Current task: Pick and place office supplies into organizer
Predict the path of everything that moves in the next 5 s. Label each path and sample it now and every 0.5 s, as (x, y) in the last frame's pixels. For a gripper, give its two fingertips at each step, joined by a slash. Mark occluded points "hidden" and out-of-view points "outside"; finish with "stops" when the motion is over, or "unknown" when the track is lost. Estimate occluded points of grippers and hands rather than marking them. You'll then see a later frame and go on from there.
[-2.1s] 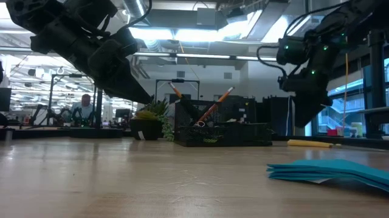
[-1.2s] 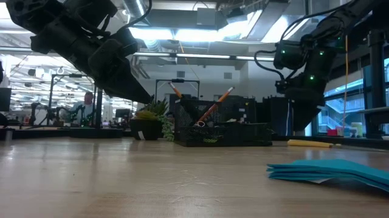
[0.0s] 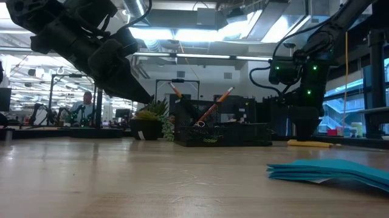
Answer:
yellow-handled scissors: (327, 145) (327, 145) (324, 140) (288, 97) (232, 32) (204, 45) (187, 77) (188, 94) (188, 97) stops
robot's left gripper: (149, 101)/(150, 99) (149, 101)/(150, 99) (149, 101)/(150, 99) (149, 101)/(150, 99) (149, 101)/(150, 99) (148, 102)/(149, 100) (148, 102)/(149, 101) (148, 102)/(149, 101) (148, 102)/(149, 101) (147, 104)/(148, 102) (146, 74)/(142, 71)
robot's right gripper: (302, 149)/(305, 146) (302, 148)/(304, 148) (296, 138)/(297, 137) (271, 95)/(273, 96) (224, 16)/(224, 19) (188, 30)/(189, 31) (179, 66)/(181, 66) (179, 81)/(181, 80) (179, 82)/(183, 81) (193, 40)/(196, 45) (252, 20)/(245, 48)

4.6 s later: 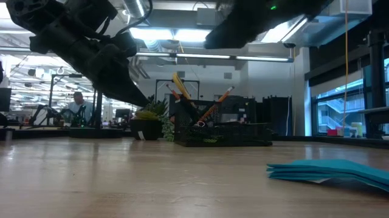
blue sticky note pad: (333, 172) (333, 172) (333, 172) (333, 172) (333, 172) (336, 171) (341, 167) (344, 163) (345, 163) (301, 94) (264, 82)
robot's left gripper: (146, 105)/(147, 103) (149, 58)/(145, 54) (188, 76)/(184, 75) (244, 92)/(241, 95) (256, 114)/(254, 119) (293, 151)/(295, 163) (283, 158)/(286, 168) (283, 159)/(285, 169) (269, 159)/(269, 169) (185, 149)/(179, 156) (140, 101)/(135, 99)
robot's right gripper: (203, 40)/(204, 46) (267, 25)/(261, 55) (310, 49)/(313, 80) (311, 72)/(315, 106) (311, 115)/(318, 144) (319, 133)/(328, 162) (316, 133)/(326, 168) (324, 142)/(330, 165) (323, 146)/(326, 157) (294, 81)/(294, 83) (263, 73)/(263, 74)

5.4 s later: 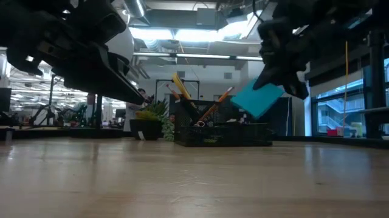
blue sticky note pad: (257, 98) (253, 105) (246, 114) (239, 122) (243, 126) (245, 132) (246, 138) stops
robot's left gripper: (143, 99)/(139, 97) (142, 100)/(138, 99) (139, 105)/(134, 104) (136, 109)/(132, 108) (130, 116)/(125, 115) (130, 116)/(125, 115) (124, 117)/(119, 115) (114, 120)/(107, 118) (122, 59)/(116, 54) (109, 39)/(106, 34) (102, 43)/(99, 38)
robot's right gripper: (255, 88)/(255, 89) (252, 97)/(252, 98) (243, 105)/(244, 105) (234, 115)/(235, 116) (235, 124)/(236, 125) (236, 122)/(243, 126) (249, 101)/(257, 104) (257, 36)/(261, 41) (270, 17)/(270, 26) (299, 25)/(296, 33) (312, 28)/(307, 36)

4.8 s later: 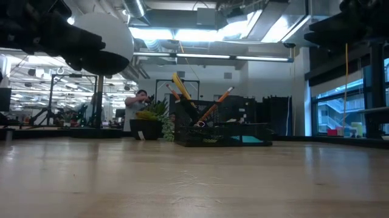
robot's left gripper: (105, 46)/(102, 41) (100, 38)/(97, 33) (100, 47)/(97, 43) (101, 50)/(97, 46) stops
robot's right gripper: (308, 28)/(304, 36) (314, 33)/(307, 41) (308, 44)/(302, 51) (308, 48)/(302, 54) (308, 53)/(302, 60) stops

